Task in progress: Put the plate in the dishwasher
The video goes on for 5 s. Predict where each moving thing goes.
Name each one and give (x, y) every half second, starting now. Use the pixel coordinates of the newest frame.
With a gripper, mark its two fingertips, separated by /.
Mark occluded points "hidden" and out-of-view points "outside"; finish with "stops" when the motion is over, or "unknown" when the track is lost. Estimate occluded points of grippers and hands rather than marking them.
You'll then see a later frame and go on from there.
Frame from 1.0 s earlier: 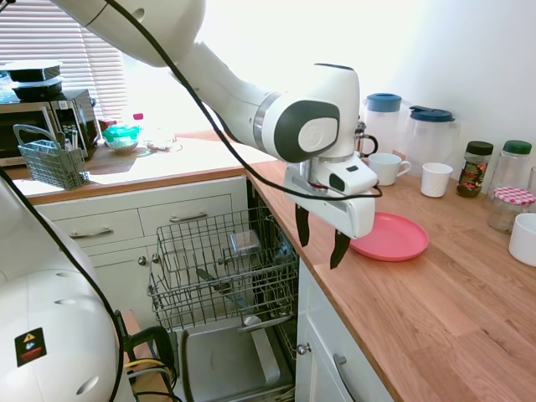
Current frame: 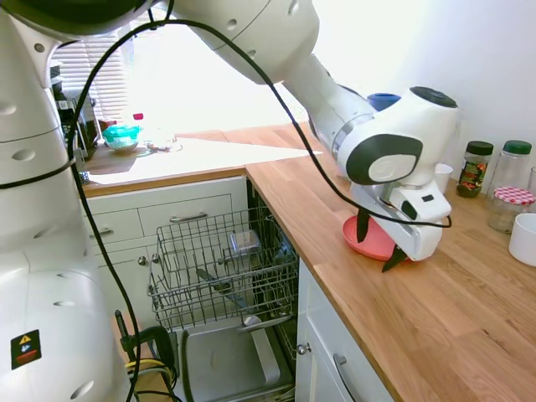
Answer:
pink plastic plate: (385, 236) (385, 236) (385, 236) (385, 236) (379, 232) (370, 221) (348, 176) (300, 187) (247, 206) (194, 226) (185, 238)
robot gripper: (359, 242)/(383, 271) (374, 239)/(395, 271) (385, 235)/(404, 266) (388, 244)/(400, 264) (389, 245)/(396, 259) (387, 234)/(389, 242) (370, 171)/(373, 178) (316, 174)/(320, 179) (257, 186)/(262, 189) (197, 199)/(203, 200) (185, 212)/(192, 212)

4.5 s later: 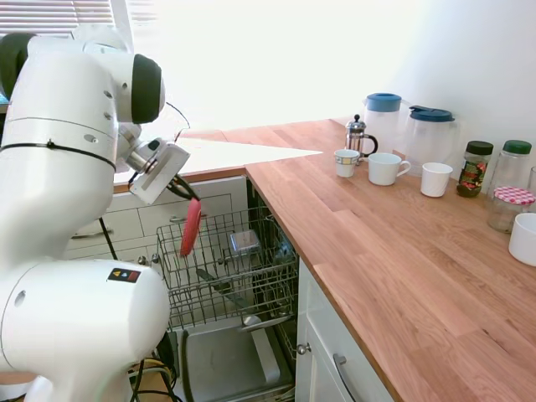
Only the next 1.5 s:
pink plastic plate: (191, 227) (185, 238) (178, 250) (173, 260)
robot gripper: (193, 200)/(199, 201) (184, 213)/(192, 213) (175, 225)/(184, 224) (167, 237)/(178, 235)

